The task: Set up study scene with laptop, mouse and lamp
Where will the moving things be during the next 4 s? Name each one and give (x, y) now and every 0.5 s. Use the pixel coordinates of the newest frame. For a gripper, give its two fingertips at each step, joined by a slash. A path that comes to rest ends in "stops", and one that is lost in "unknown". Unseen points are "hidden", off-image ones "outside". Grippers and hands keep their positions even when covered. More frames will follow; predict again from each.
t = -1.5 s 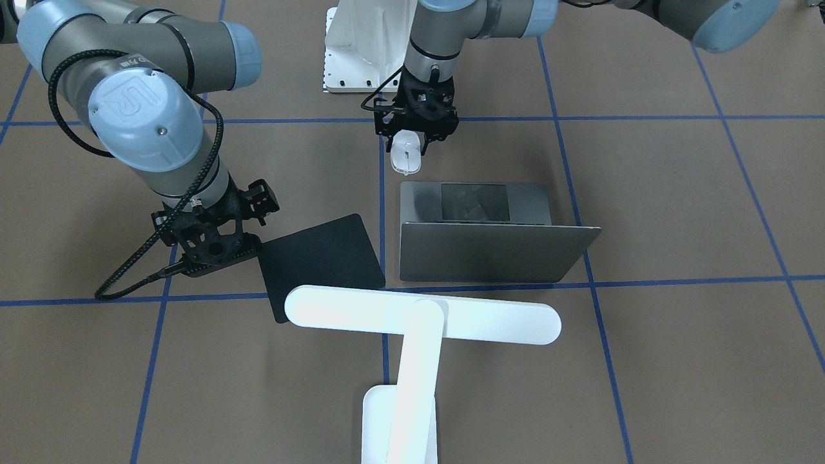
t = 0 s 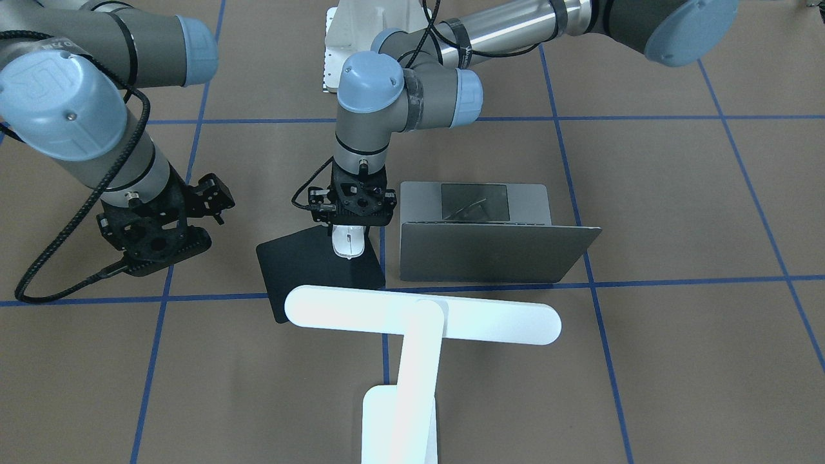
white computer mouse: (348, 236) (346, 245) (343, 255) (342, 262) stops
robot's left gripper: (365, 230)/(334, 230) (357, 236)/(326, 237) (359, 240)/(325, 242) (367, 237)/(318, 238) (409, 197)/(361, 196) (504, 148)/(455, 141) (649, 160)/(595, 148) outside/(775, 182) outside
robot's right gripper: (218, 219)/(159, 242) (189, 221)/(128, 246) (179, 222)/(118, 248) (177, 222)/(115, 248) (153, 210)/(88, 236) (68, 216)/outside outside outside outside

